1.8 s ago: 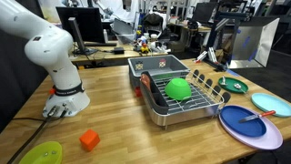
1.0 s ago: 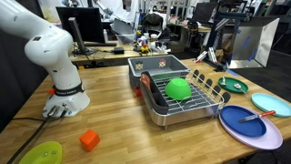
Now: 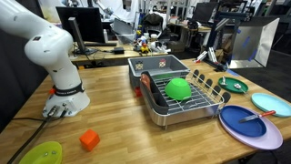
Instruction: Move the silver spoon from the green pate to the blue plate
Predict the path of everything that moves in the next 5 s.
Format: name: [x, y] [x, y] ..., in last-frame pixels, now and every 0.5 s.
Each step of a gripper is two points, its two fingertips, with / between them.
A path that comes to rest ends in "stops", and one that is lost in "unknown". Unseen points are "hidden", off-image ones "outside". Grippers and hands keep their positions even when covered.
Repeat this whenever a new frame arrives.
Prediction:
gripper: outside outside outside/[287, 47] [285, 59]/[266, 59] [278, 60]/[260, 60] [277, 61]/[259, 60] [266, 66]/[248, 64] [252, 68]/[237, 65] [248, 69]/[233, 67] [250, 76]/[236, 75] [250, 81]/[235, 80]

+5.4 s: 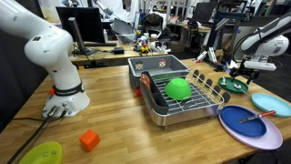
silver spoon: [240, 88] [240, 88] [240, 88] [240, 88] [240, 88] [240, 88] [239, 88] [235, 87] [235, 85] [240, 78] [246, 72]
gripper: [247, 84]/[233, 82] [246, 86]/[232, 84] [245, 87]/[231, 85] [246, 87]/[232, 86] [246, 87]/[232, 85] [245, 89]/[231, 88] [240, 89]/[230, 89] [236, 89]/[234, 89] [236, 88]/[236, 88] [238, 81]/[238, 80] [246, 74]/[245, 74]

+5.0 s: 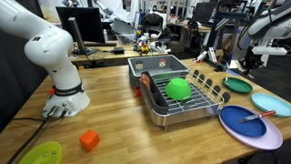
silver spoon: [246, 72] [254, 74] [256, 75] [261, 84] [264, 89] [265, 93] [266, 97] [268, 100] [268, 102] [269, 113] [265, 122]
gripper: [246, 74]/[245, 74] [255, 78]/[254, 78] [256, 77]/[255, 77] [260, 83]/[259, 83] [265, 90]/[265, 91] [265, 90]/[265, 91] [265, 99]/[265, 99] [268, 102]/[268, 103] [267, 102]/[268, 103] [267, 113]/[267, 114] [264, 127]/[265, 128]

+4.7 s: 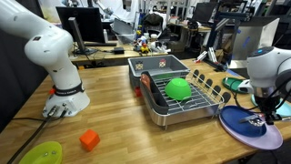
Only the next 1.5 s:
silver spoon: [269, 121] [261, 123] [258, 125] [257, 125]
gripper: [268, 122]/[269, 123] [260, 125]/[260, 126] [257, 123]/[262, 129] [253, 113]/[264, 126]

